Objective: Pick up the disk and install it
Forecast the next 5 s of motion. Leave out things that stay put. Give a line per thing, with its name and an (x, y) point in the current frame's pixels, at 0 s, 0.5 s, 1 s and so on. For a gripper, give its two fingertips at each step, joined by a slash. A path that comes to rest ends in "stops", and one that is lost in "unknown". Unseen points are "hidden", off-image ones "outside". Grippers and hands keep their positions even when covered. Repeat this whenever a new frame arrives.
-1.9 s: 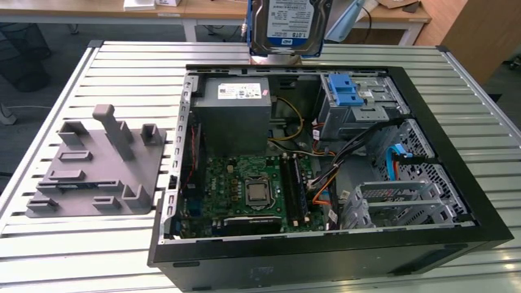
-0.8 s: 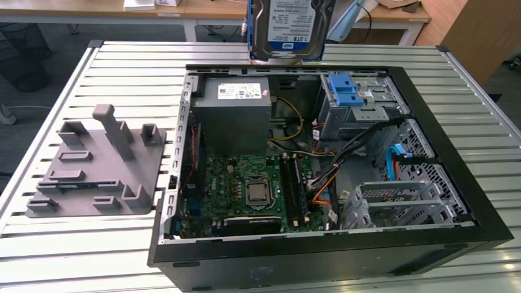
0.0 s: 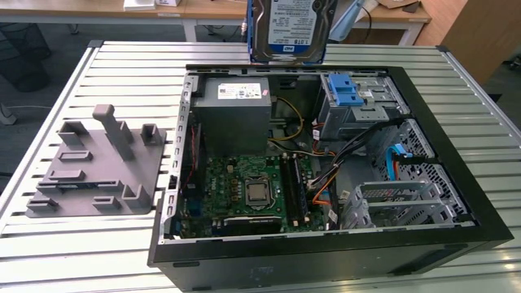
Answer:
hard disk in blue caddy: (291, 24) (292, 24) (292, 24) (292, 24) (294, 30) (295, 37) (297, 45) (299, 50) stops
gripper: outside outside outside outside outside outside/(274, 1) (274, 7)/(275, 18) (274, 16)/(276, 28) stops

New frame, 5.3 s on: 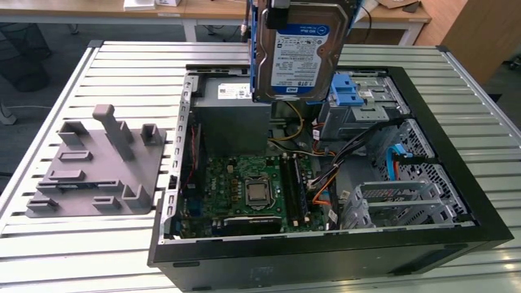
hard disk in blue caddy: (299, 50) (299, 53) (299, 55) (299, 58) (299, 59) (299, 60) (299, 60) (300, 64) (302, 67) (303, 71) (310, 73)
gripper: (274, 17)/(276, 29) (274, 18)/(276, 30) (274, 23)/(276, 35) (274, 27)/(276, 40) (274, 27)/(276, 40) (274, 27)/(276, 40) (274, 28)/(276, 41) (274, 28)/(276, 41) (274, 31)/(276, 44) (275, 37)/(278, 51) (284, 40)/(286, 54)

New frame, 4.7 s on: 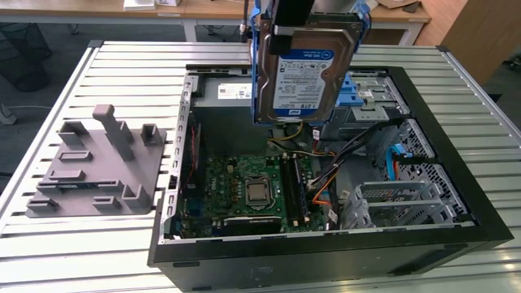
hard disk in blue caddy: (304, 72) (314, 74) (322, 79) (325, 89) (328, 98) (333, 104) (338, 110) (344, 116) (348, 121) (353, 127) (362, 134)
gripper: (277, 40)/(279, 53) (291, 41)/(294, 55) (294, 47)/(298, 61) (297, 56)/(300, 72) (299, 65)/(302, 81) (310, 69)/(315, 85) (312, 75)/(317, 92) (314, 85)/(319, 103) (319, 90)/(325, 108) (323, 95)/(329, 113) (328, 106)/(334, 127)

